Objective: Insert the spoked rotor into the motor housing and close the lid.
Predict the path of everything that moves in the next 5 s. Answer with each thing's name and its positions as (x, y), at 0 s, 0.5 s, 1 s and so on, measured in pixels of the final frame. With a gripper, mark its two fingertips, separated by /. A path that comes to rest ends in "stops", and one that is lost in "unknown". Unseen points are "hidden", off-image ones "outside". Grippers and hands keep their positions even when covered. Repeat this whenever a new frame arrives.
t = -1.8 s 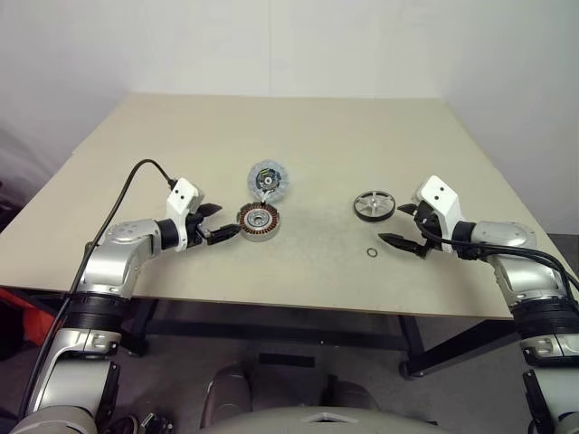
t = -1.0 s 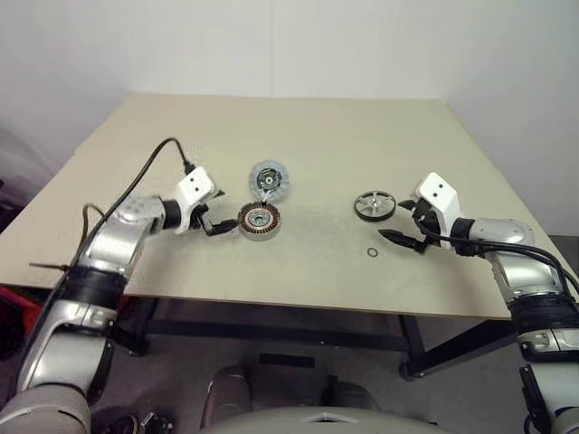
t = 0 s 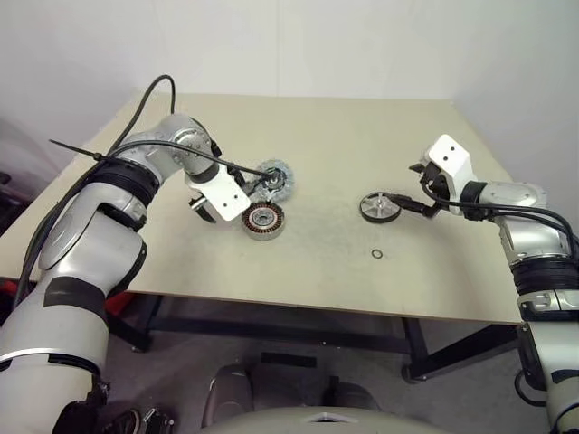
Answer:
motor housing with copper coils: (263, 221) (269, 221) (271, 221) (271, 221) (271, 221) (272, 222) (273, 221) (274, 221) (290, 220) (318, 222) (329, 225)
round lid with circuit board: (273, 180) (279, 180) (280, 180) (280, 180) (281, 180) (282, 181) (283, 180) (283, 180) (302, 179) (332, 180) (347, 185)
small black ring washer: (376, 254) (382, 256) (383, 256) (383, 256) (383, 256) (384, 257) (384, 257) (385, 257) (390, 258) stops
spoked metal rotor: (380, 207) (385, 209) (386, 209) (386, 209) (387, 209) (388, 210) (388, 210) (389, 211) (395, 212) stops
left gripper: (216, 222)/(255, 196) (227, 232)/(269, 208) (235, 231)/(282, 211) (236, 234)/(287, 217) (240, 238)/(289, 220) (245, 241)/(289, 222) (249, 238)/(291, 221) (253, 234)/(292, 220) (271, 234)/(310, 221) (297, 236)/(337, 226) (305, 239)/(349, 230)
right gripper: (385, 195)/(409, 168) (383, 194)/(406, 166) (383, 192)/(407, 164) (384, 188)/(409, 161) (385, 185)/(411, 159) (385, 184)/(413, 157) (385, 184)/(412, 158) (385, 184)/(412, 158) (385, 184)/(412, 158) (388, 186)/(417, 160) (390, 188)/(420, 161)

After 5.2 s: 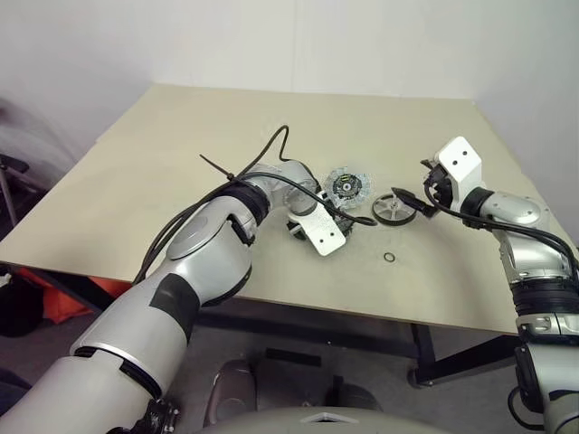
motor housing with copper coils: (330, 227) (330, 227) (330, 227) (319, 226) stops
round lid with circuit board: (348, 187) (349, 187) (349, 187) (337, 186) (334, 186) stops
small black ring washer: (390, 257) (390, 257) (390, 257) (379, 253) (376, 252) (376, 250) (378, 243) (365, 225) (343, 224) (322, 224) (314, 223)
spoked metal rotor: (394, 209) (394, 209) (394, 209) (383, 206) (379, 205) stops
left gripper: (304, 240)/(349, 231) (309, 236)/(337, 204) (280, 234)/(275, 204) (274, 204)/(257, 185) (271, 192)/(251, 176) (263, 188)/(242, 174) (257, 180)/(235, 166) (254, 177)/(233, 163) stops
right gripper: (391, 188)/(420, 162) (386, 186)/(414, 160) (371, 227)/(401, 204) (377, 259)/(404, 240) (370, 256)/(397, 240) (370, 250)/(383, 242) (375, 243)/(381, 237) (363, 225)/(368, 221) (342, 225)/(346, 221) (320, 225)/(324, 221) (310, 225)/(316, 219)

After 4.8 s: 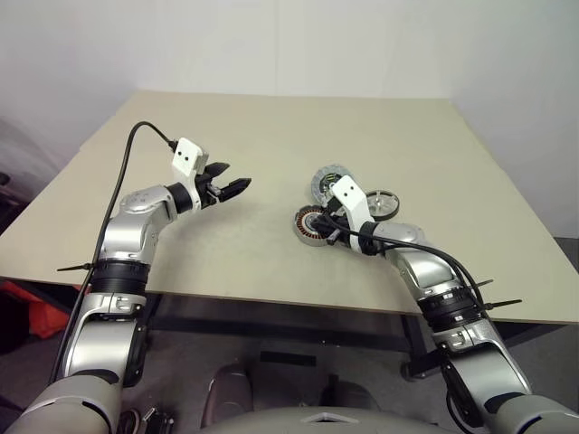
right gripper: (311, 225)/(315, 221) (309, 225)/(318, 216) (307, 225)/(322, 211) (306, 223)/(323, 207) (307, 219)/(317, 209) (308, 215)/(311, 212) (311, 215)/(313, 212) (313, 220)/(316, 216) (313, 219)/(316, 216) (314, 219)/(317, 215) (317, 210)/(319, 207)

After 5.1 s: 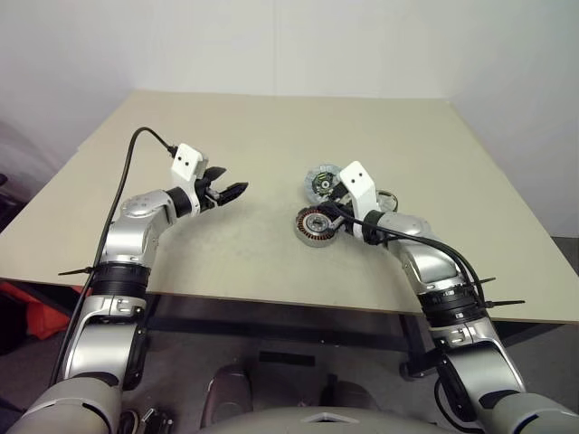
right gripper: (318, 208)/(320, 204) (319, 218)/(322, 214) (318, 219)/(321, 216) (322, 216)/(325, 212) (316, 212)/(318, 208) (327, 216)/(329, 212) (376, 204)/(378, 200) (405, 186)/(406, 182) (408, 200)/(404, 188) (384, 213)/(382, 205) (378, 216)/(378, 210)

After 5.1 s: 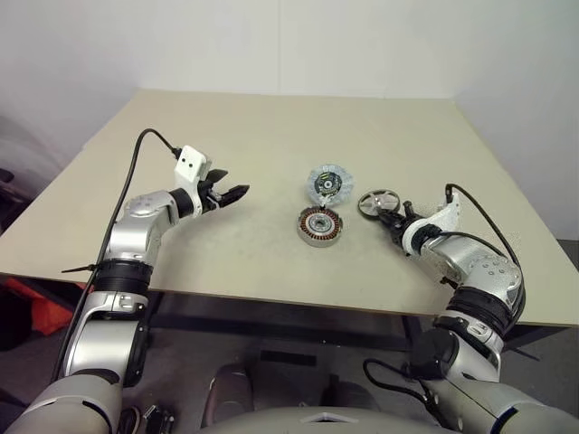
spoked metal rotor: (379, 204) (392, 173) (335, 207) (320, 212) (320, 219) (318, 221) (322, 217) (323, 222) stops
right gripper: (378, 216)/(378, 211) (392, 187)/(393, 181) (341, 224)/(341, 218) (326, 225)/(325, 219) (327, 231)/(326, 224) (327, 236)/(318, 210) (340, 225)/(332, 207) (343, 218)/(342, 214) (325, 208)/(324, 203) (327, 201)/(326, 197) (329, 195)/(328, 190)

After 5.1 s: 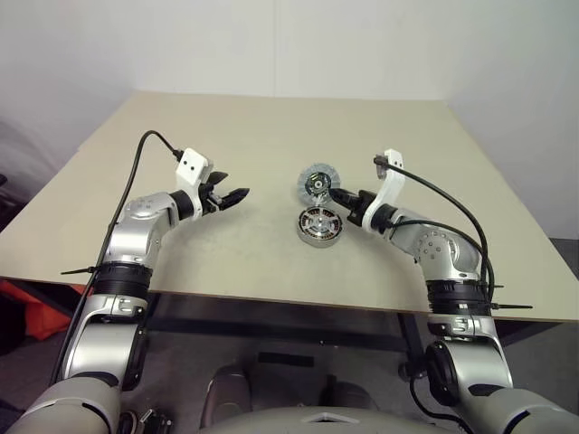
right gripper: (329, 193)/(328, 189) (326, 209)/(326, 203) (318, 215)/(317, 210) (311, 209)/(310, 205) (321, 195)/(320, 191) (320, 210)/(319, 205) (316, 201)/(315, 197) (325, 204)/(326, 200) (355, 194)/(359, 189) (342, 224)/(343, 202) (330, 250)/(327, 215)

